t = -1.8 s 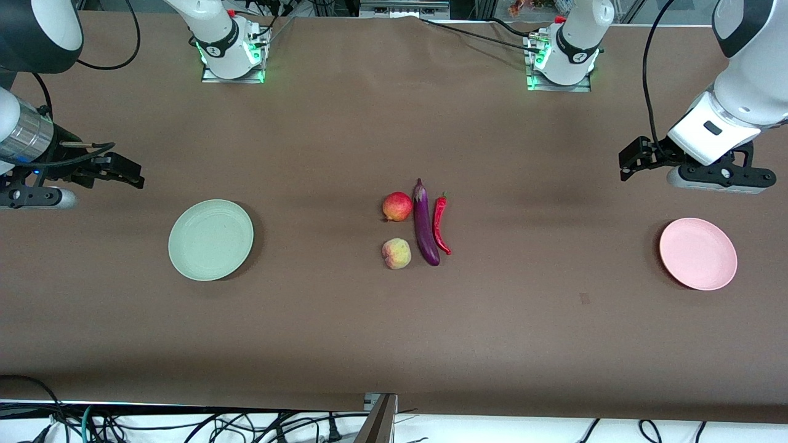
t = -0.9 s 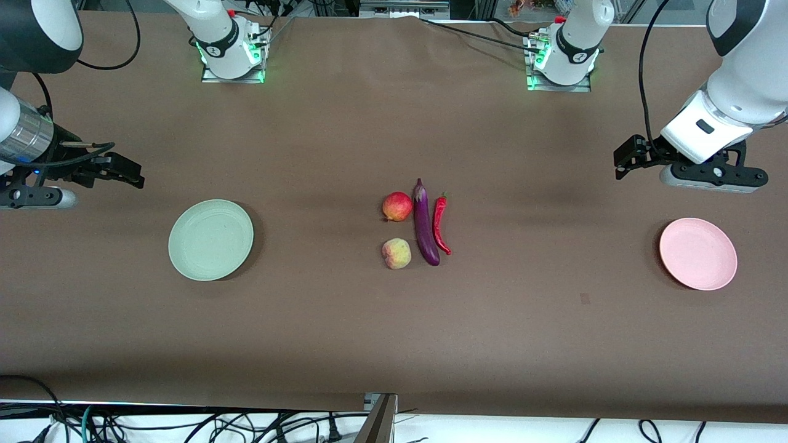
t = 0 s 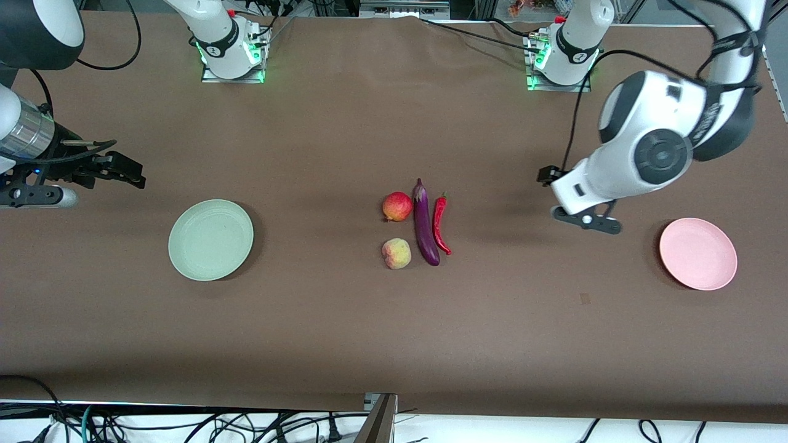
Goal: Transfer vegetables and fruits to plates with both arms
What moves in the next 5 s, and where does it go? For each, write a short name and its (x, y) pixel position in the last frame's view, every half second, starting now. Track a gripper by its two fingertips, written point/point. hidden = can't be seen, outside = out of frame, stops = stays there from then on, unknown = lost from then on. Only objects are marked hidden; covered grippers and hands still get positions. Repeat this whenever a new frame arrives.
red chili pepper: (440, 225) (440, 225) (440, 225) (440, 226) (453, 229) (513, 240) (620, 260) (692, 265) (690, 263) (685, 255) (685, 255)
robot's left gripper: (545, 182)/(584, 192) (469, 198)/(500, 214) (436, 204)/(464, 220) (430, 199)/(455, 214) (444, 208)/(451, 212) (513, 215)/(521, 219) (633, 239)/(642, 244) (703, 239)/(712, 244) (697, 242)/(714, 254) (698, 234)/(734, 260) (681, 226)/(715, 252)
robot's right gripper: (96, 185)/(142, 185) (99, 190)/(145, 189) (122, 203)/(165, 202) (133, 207)/(175, 205) (178, 216)/(218, 213) (220, 219)/(259, 222) (325, 215)/(356, 230) (361, 213)/(386, 231) (376, 208)/(400, 227) (384, 205)/(408, 225) (388, 205)/(410, 224)

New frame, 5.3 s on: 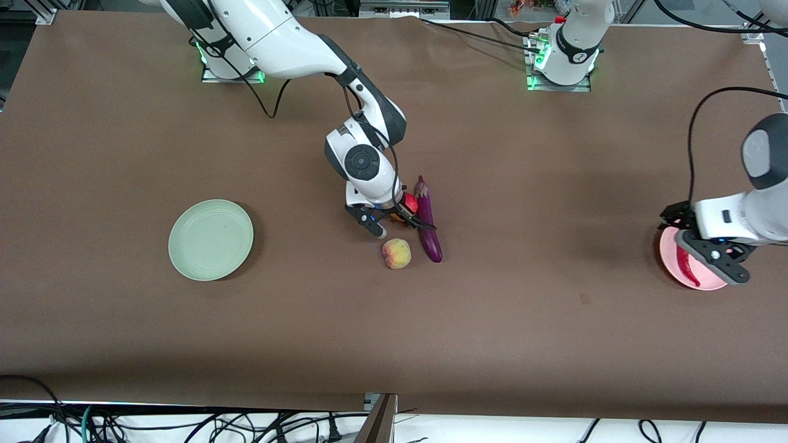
purple eggplant: (427, 220) (426, 220) (425, 220) (425, 220) (425, 220) (428, 221) (455, 224) (544, 234) (632, 245) (703, 254) (711, 255)
red pomegranate: (404, 206) (368, 206) (324, 208) (220, 220) (200, 229) (202, 232) stops
robot's left gripper: (660, 227)/(695, 254) (591, 218)/(625, 241) (545, 213)/(578, 231) (441, 211)/(475, 217) (408, 210)/(438, 213) (413, 218)/(433, 221) (432, 217)/(443, 218) (517, 217)/(530, 223) (639, 234)/(650, 243) (725, 237)/(735, 248) (712, 241)/(724, 255)
robot's right gripper: (391, 203)/(412, 222) (389, 207)/(408, 222) (306, 208)/(330, 222) (193, 226)/(222, 230) (187, 235)/(214, 237) (185, 235)/(218, 238) (220, 231)/(252, 240) (294, 223)/(322, 242) (362, 221)/(383, 246) (388, 226)/(407, 250) (390, 230)/(410, 252)

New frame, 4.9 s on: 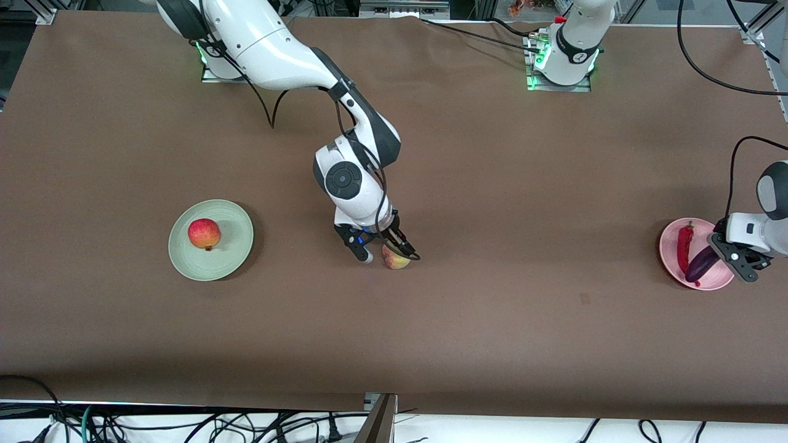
robot's left gripper: (717, 241)/(726, 252) (708, 243)/(734, 273) (690, 230)/(724, 263) (638, 213)/(682, 237) (648, 186)/(701, 190) (645, 175)/(695, 175) stops
robot's right gripper: (389, 228)/(409, 251) (390, 233)/(409, 255) (391, 241)/(404, 255) (347, 247)/(357, 256) (357, 240)/(372, 253) (354, 237)/(375, 256) (355, 237)/(375, 256) (356, 236)/(376, 256) (357, 236)/(379, 257) (389, 233)/(409, 256) (396, 230)/(413, 254)

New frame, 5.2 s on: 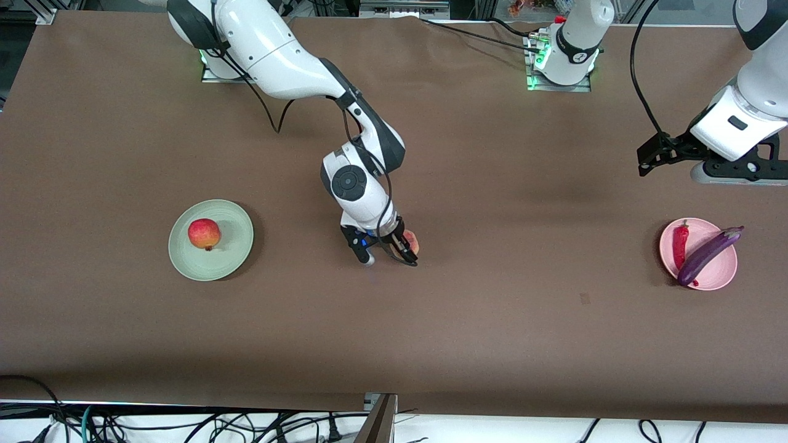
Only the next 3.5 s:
yellow-pink peach: (405, 244) (402, 243) (378, 241) (320, 236) (260, 230) (228, 227) stops
robot's right gripper: (396, 234)/(413, 258) (398, 237)/(414, 257) (359, 238)/(377, 258) (299, 232)/(323, 248) (217, 228)/(242, 236) (207, 227)/(237, 235) (183, 229)/(217, 237) (125, 179)/(167, 185)

